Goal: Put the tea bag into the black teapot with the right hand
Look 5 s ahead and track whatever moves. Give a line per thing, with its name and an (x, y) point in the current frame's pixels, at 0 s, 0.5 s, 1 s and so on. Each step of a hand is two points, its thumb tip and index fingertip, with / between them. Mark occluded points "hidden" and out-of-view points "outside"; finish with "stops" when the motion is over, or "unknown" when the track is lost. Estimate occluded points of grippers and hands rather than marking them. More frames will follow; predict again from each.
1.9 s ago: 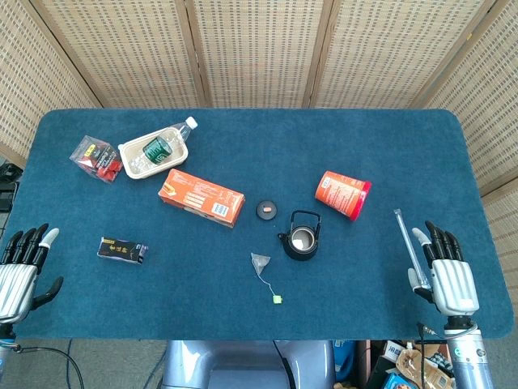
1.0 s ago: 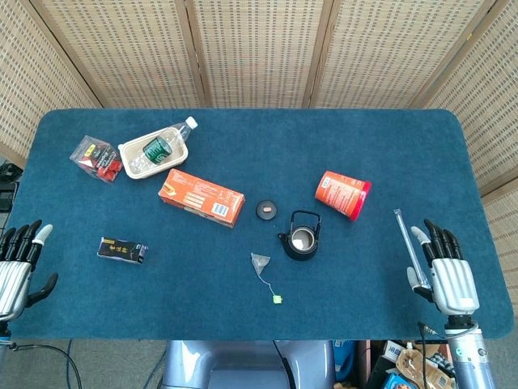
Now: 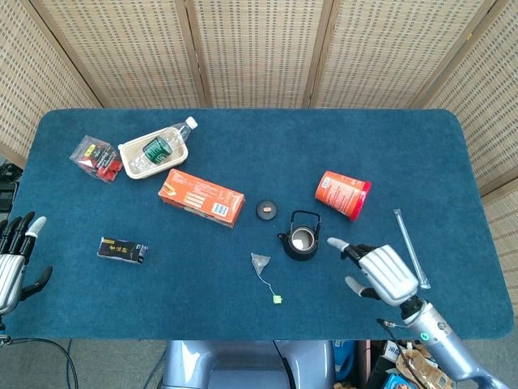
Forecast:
right robot hand: (347, 279)/(329, 241) (315, 292)/(292, 259) (305, 296)/(286, 272) (294, 305)/(275, 284) (285, 310)/(266, 292) (279, 310)/(264, 295) (279, 306)/(266, 293) (279, 308)/(267, 295) (280, 306)/(269, 294) stops

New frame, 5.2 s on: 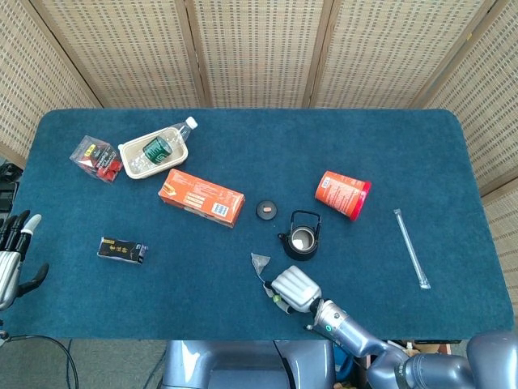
tea bag with green tag: (261, 265) (261, 265) (261, 265) (261, 265) (261, 265) (261, 264) (261, 264) (280, 266) (312, 265) (291, 250) (308, 245)
left robot hand: (46, 265)/(40, 216) (47, 265)/(40, 216) (49, 265)/(41, 216) (50, 266)/(43, 217) (50, 266)/(44, 217) (51, 266)/(45, 216) (56, 266)/(51, 217) (61, 268)/(59, 219) stops
right robot hand: (277, 301)/(271, 296) (276, 298)/(272, 296) (277, 297)/(273, 296) (279, 297)/(275, 296) (280, 295)/(276, 294) (281, 293)/(278, 294) (287, 274)/(285, 277) (296, 258)/(292, 259) (304, 243)/(300, 246) (309, 231)/(305, 234) (313, 221)/(309, 224)

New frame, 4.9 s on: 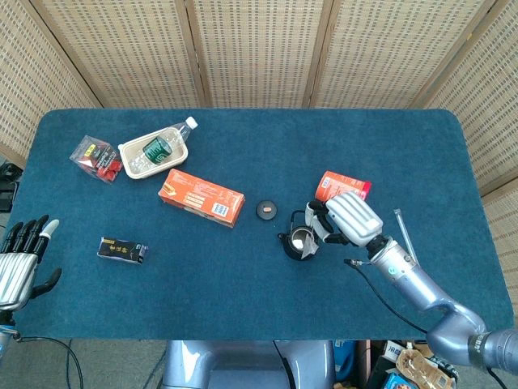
tea bag with green tag: (309, 246) (301, 239) stops
right robot hand: (313, 221)/(309, 224) (313, 220)/(308, 223) (306, 236)/(302, 239) (297, 254)/(294, 256) (290, 268)/(288, 262) (287, 271)/(283, 259) (284, 284)/(281, 254) (283, 279)/(286, 248) (293, 272)/(298, 242) (301, 270)/(303, 242) (298, 273)/(303, 242)

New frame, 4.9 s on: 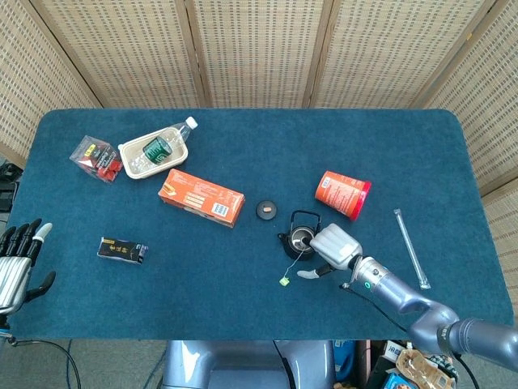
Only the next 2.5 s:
left robot hand: (53, 273)/(51, 224) (53, 273)/(49, 224) (53, 273)/(49, 224) (51, 273)/(45, 224) (46, 273)/(37, 224) (52, 278)/(43, 229)
right robot hand: (299, 273)/(303, 242) (295, 272)/(302, 241) (299, 263)/(304, 229) (321, 249)/(329, 212) (358, 246)/(372, 201) (380, 260)/(398, 213)

